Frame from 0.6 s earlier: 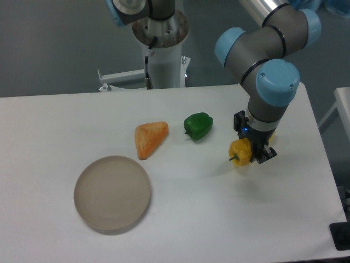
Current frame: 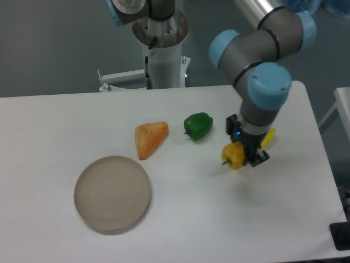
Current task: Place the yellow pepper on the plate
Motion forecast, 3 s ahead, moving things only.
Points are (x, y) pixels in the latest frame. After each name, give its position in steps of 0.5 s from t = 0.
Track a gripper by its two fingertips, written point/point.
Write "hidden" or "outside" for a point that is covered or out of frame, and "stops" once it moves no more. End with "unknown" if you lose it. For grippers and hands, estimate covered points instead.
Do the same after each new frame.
yellow pepper: (237, 155) (184, 167) (131, 180) (107, 186) stops
gripper: (241, 155)/(240, 154) (179, 171)/(178, 170) (130, 182)/(130, 181) (110, 191)/(102, 179) (133, 194)/(114, 173) (199, 185)/(180, 162) (231, 175)/(211, 150)

